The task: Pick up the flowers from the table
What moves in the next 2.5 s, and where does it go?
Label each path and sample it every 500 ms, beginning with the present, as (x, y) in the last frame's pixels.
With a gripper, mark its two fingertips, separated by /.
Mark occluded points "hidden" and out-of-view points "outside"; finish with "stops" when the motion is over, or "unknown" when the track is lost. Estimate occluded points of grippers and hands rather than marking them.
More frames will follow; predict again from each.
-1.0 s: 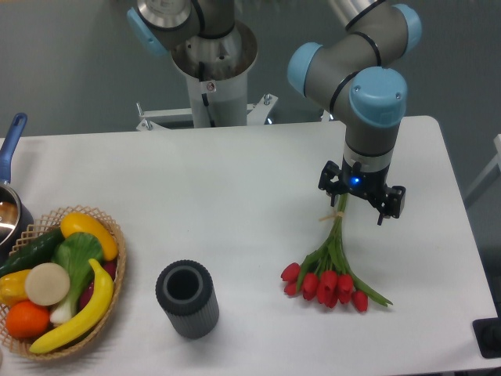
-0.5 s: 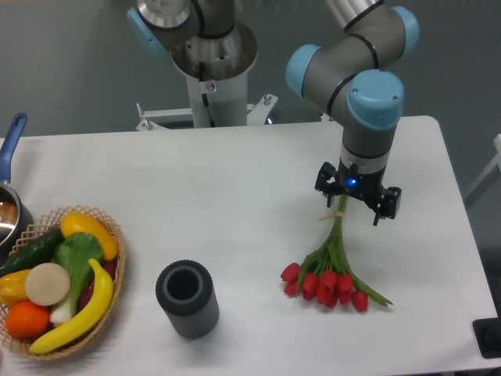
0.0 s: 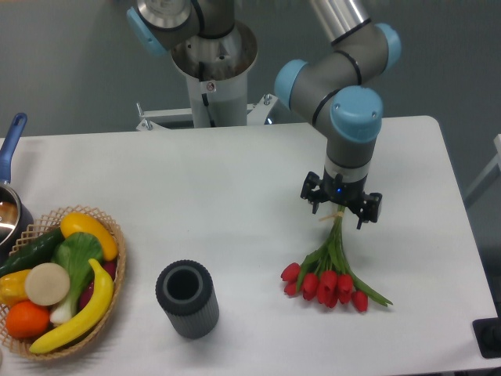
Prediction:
bunch of red tulips: (332, 268) (332, 268) (332, 268) (330, 267) (321, 265) (332, 262)
gripper: (359, 223)/(318, 209) (348, 235)/(310, 220) (349, 240)/(311, 225) (344, 243)/(311, 229) (327, 241)/(327, 241) (340, 235)/(340, 235)

